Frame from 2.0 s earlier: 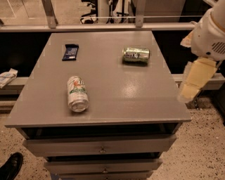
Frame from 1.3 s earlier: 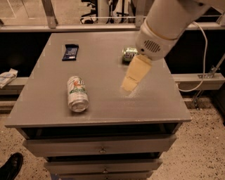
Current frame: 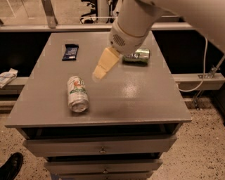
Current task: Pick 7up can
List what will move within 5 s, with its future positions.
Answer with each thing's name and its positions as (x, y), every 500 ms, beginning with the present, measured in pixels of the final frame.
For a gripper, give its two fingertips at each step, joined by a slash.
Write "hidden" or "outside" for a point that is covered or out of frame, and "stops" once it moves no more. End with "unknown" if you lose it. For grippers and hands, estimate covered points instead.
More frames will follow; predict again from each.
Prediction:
white 7up can: (78, 94) (78, 94) (78, 94) (78, 94) (78, 94) (78, 94) (78, 94) (79, 93) (84, 90) (90, 78) (96, 72)
robot gripper: (96, 79)/(125, 47) (75, 73)/(119, 56) (65, 73)/(114, 64) (58, 76)/(111, 71) (54, 81)/(107, 75) (51, 86)/(104, 77) (52, 91)/(104, 79) (57, 93)/(102, 82) (73, 92)/(96, 84) (79, 80)/(99, 71) (83, 71)/(100, 61)

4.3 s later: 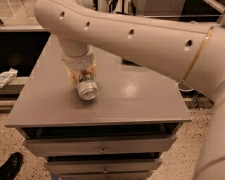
white 7up can: (86, 83) (95, 72) (98, 71) (95, 61) (94, 58) (91, 57) (86, 59) (84, 60) (84, 62) (86, 67) (86, 71)
robot gripper: (75, 86)/(96, 77) (83, 72)/(101, 63) (83, 67)/(97, 58) (80, 56)/(91, 47) (79, 52)/(89, 43) (76, 52)/(86, 42) (72, 57)/(83, 44) (70, 58)/(81, 44) (70, 60)/(81, 45) (73, 65)/(83, 50) (73, 70)/(83, 54)

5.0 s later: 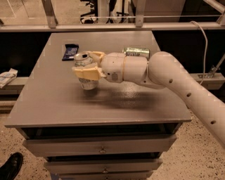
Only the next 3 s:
white 7up can: (86, 71) (86, 74) (88, 77) (89, 78) stops
robot gripper: (73, 70)/(83, 54) (74, 75)/(83, 57) (76, 78)/(85, 60) (79, 83)/(89, 60) (86, 93)/(96, 56) (94, 91)/(102, 51) (105, 86)/(108, 47)

